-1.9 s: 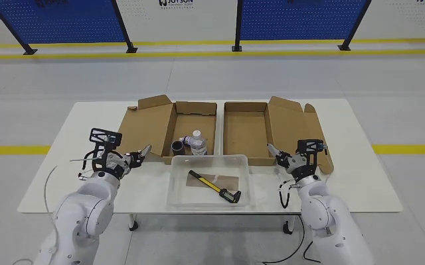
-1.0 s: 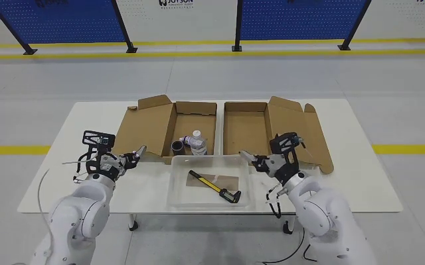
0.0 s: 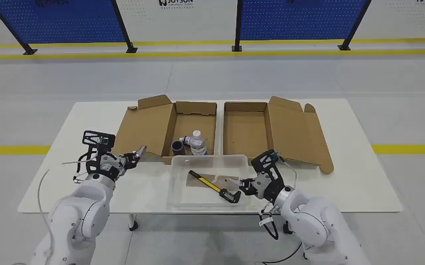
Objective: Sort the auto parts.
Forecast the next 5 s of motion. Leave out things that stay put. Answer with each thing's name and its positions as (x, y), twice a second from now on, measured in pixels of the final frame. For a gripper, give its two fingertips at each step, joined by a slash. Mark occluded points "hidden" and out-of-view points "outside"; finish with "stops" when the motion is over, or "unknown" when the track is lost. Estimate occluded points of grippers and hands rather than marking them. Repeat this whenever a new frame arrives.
robot's right gripper: (226, 180)/(256, 162) (212, 166)/(247, 150) (208, 186)/(242, 168) (213, 187)/(241, 166) (213, 187)/(241, 166) (206, 197)/(233, 173) (215, 195)/(230, 182) (216, 197)/(230, 185) (217, 198)/(231, 186) (219, 199)/(231, 188) (221, 195)/(228, 188)

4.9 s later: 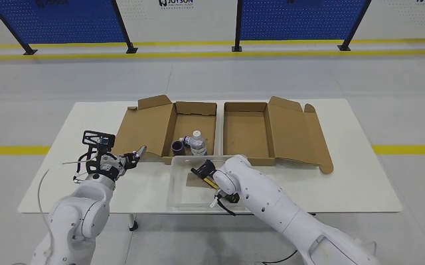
yellow and black digital caliper: (218, 187) (213, 185) (211, 175) (213, 163) (218, 148) (233, 131) (246, 124) (257, 124) (259, 129) (257, 136) (256, 141)
robot's right gripper: (221, 196)/(229, 189) (216, 193)/(224, 187) (213, 187)/(221, 180) (211, 172)/(221, 167) (217, 161)/(227, 157) (231, 146)/(241, 143) (247, 133)/(257, 132) (255, 134)/(264, 135) (258, 138)/(267, 141) (256, 139)/(269, 144) (246, 124)/(274, 134)

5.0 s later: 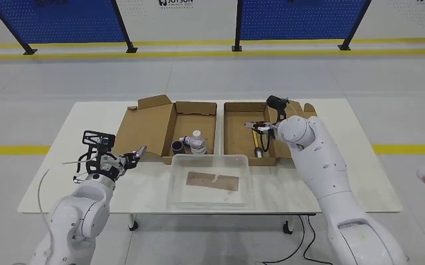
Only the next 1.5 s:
robot's right gripper: (246, 124)/(274, 134) (249, 119)/(277, 122) (262, 147)/(290, 146) (264, 149)/(292, 148)

